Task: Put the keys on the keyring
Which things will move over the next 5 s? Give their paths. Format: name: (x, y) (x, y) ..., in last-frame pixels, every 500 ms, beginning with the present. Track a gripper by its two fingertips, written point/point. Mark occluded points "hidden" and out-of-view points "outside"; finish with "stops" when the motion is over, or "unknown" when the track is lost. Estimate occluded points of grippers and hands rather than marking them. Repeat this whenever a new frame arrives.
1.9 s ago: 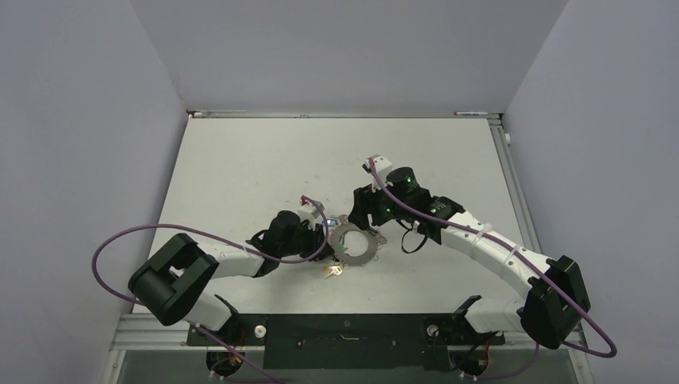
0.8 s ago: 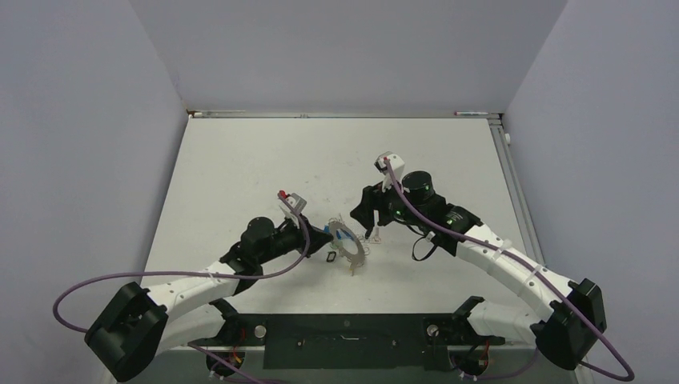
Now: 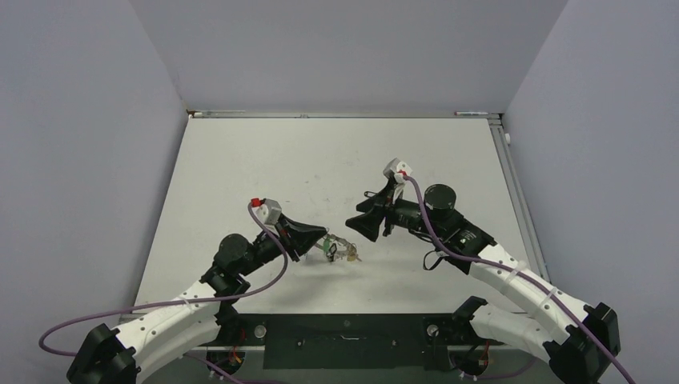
large metal keyring with tagged keys: (335, 247) (332, 251) (325, 258) (325, 259) (325, 261) (329, 253) (329, 245) (329, 242) (329, 241) (326, 239) (321, 241)
robot's left gripper: (325, 228)/(326, 229) (322, 226)/(323, 227) (322, 235)/(322, 237) (321, 236)/(322, 238) (321, 236)/(322, 238) (322, 225)/(323, 227) (322, 220)/(323, 222) (322, 219)/(323, 220) (322, 217)/(323, 219) stops
robot's right gripper: (347, 221)/(356, 206) (342, 236)/(343, 216) (331, 244)/(328, 225) (324, 245)/(322, 229) (323, 243)/(322, 229) (338, 239)/(345, 208) (340, 256)/(347, 227) (334, 256)/(342, 231) (325, 256)/(334, 233) (327, 248)/(331, 239) (328, 247)/(330, 242)

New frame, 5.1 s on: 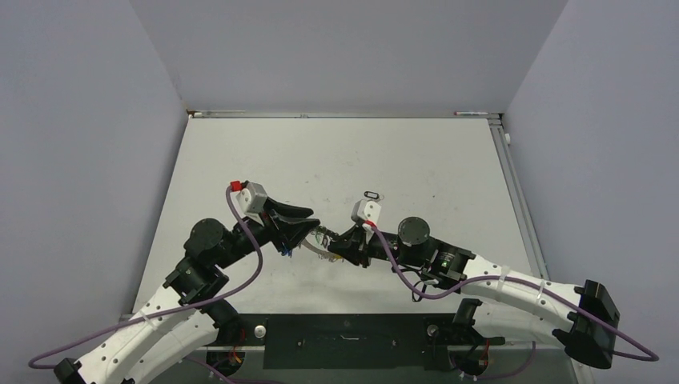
large metal keyring with tagged keys: (319, 242) (317, 236) (322, 232) (321, 233) (319, 235) (319, 237) (318, 239) (317, 240) (318, 242) (334, 257) (324, 289)
robot's left gripper: (312, 210)/(319, 219) (298, 206)/(311, 227) (307, 220)/(312, 235) (328, 235)/(329, 244) (322, 229)/(324, 238) (326, 229)/(327, 236) (327, 230)/(328, 233) (327, 229)/(328, 231) (323, 228)/(323, 230) (318, 225)/(319, 227) (314, 226)/(315, 227)
robot's right gripper: (328, 247)/(330, 242) (325, 241)/(327, 236) (328, 238)/(330, 234) (325, 243)/(327, 239) (325, 243)/(328, 239) (324, 245)/(327, 241) (323, 247)/(326, 242) (321, 247)/(324, 243) (317, 251)/(322, 243) (318, 261)/(327, 241) (335, 239)/(346, 218)

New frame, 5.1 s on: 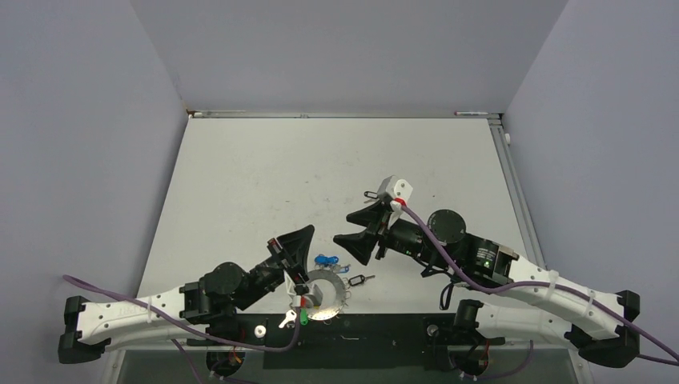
robot's left gripper: (314, 226)/(315, 227) (298, 232)/(311, 247) (303, 259)/(319, 268) (297, 243)/(316, 250) (276, 224)/(306, 233) (275, 222)/(304, 232) (274, 222)/(304, 232) (272, 224)/(301, 232) (264, 258)/(288, 251) (281, 286)/(297, 276) (287, 286)/(297, 278)
robot's right gripper: (334, 237)/(346, 217) (323, 257)/(335, 245) (352, 240)/(368, 234) (338, 295)/(351, 285) (335, 317)/(346, 311) (338, 311)/(348, 307) (337, 310)/(346, 307) (338, 308)/(347, 304) (350, 266)/(363, 262) (341, 250)/(353, 246) (337, 250)/(348, 246)

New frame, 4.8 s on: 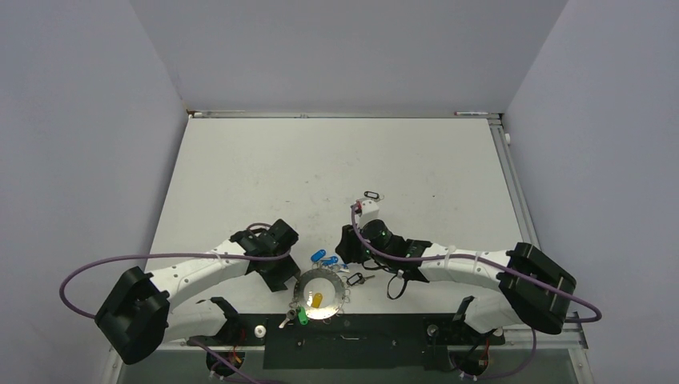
large metal keyring with tagged keys: (319, 293) (319, 293) (319, 293) (320, 293) (320, 291) (319, 284) (315, 254) (318, 251) (318, 245) (321, 237) (323, 235)
robot's left gripper: (286, 286)/(296, 279) (289, 280)/(296, 275) (291, 276)/(295, 272) (294, 277)/(297, 275) (295, 274)/(297, 273) (299, 258)/(301, 258) (308, 237)/(310, 237) (313, 229)/(315, 230) (314, 233)/(316, 235) (320, 223)/(322, 224) (324, 217)/(326, 218)
robot's right gripper: (337, 249)/(349, 245) (337, 250)/(347, 245) (336, 250)/(345, 246) (336, 251)/(346, 247) (337, 251)/(346, 247) (337, 247)/(346, 242) (340, 242)/(350, 234) (339, 256)/(348, 233) (330, 261)/(336, 231) (321, 244)/(332, 220) (317, 241)/(329, 221)

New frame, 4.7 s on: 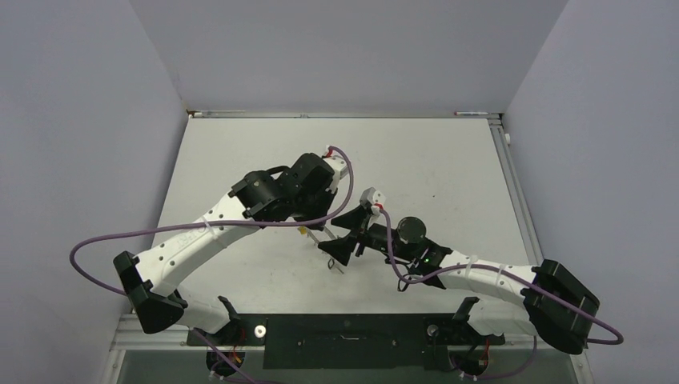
large metal keyring with tagged keys: (323, 234) (323, 236) (324, 238) (325, 239) (325, 241) (328, 251) (332, 263) (342, 256) (346, 246) stops
robot's left gripper: (322, 221)/(324, 222) (324, 220)/(326, 221) (323, 225)/(325, 226) (325, 227)/(327, 228) (325, 228)/(327, 229) (323, 220)/(338, 226) (312, 215)/(324, 235) (317, 198)/(326, 208) (331, 222)/(337, 228) (336, 216)/(344, 224) (338, 218)/(344, 223)
robot's right gripper: (319, 244)/(331, 220) (317, 236)/(327, 220) (317, 232)/(320, 225) (316, 234)/(318, 227) (316, 237)/(317, 232) (318, 246)/(319, 241) (325, 254)/(325, 249) (333, 236)/(335, 232) (335, 228)/(337, 225) stops

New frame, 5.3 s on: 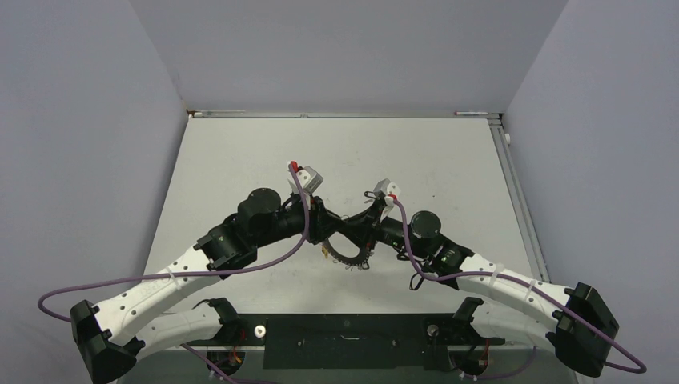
large metal keyring with tagged keys: (347, 243) (346, 244) (346, 244) (345, 245) (342, 244) (335, 246) stops
robot's left gripper: (340, 217)/(345, 221) (340, 215)/(344, 219) (345, 219)/(347, 220) (341, 226)/(343, 227) (341, 232)/(342, 233) (337, 236)/(339, 237) (335, 236)/(337, 237) (332, 237)/(333, 237) (330, 235)/(332, 236) stops
robot's right gripper: (335, 227)/(337, 223) (335, 228)/(337, 225) (335, 229)/(337, 225) (334, 234)/(336, 230) (334, 239)/(336, 233) (332, 243)/(336, 230) (333, 244)/(335, 236) (330, 249)/(331, 245) (331, 246)/(333, 241) (330, 241)/(332, 237) (333, 237)/(335, 233)

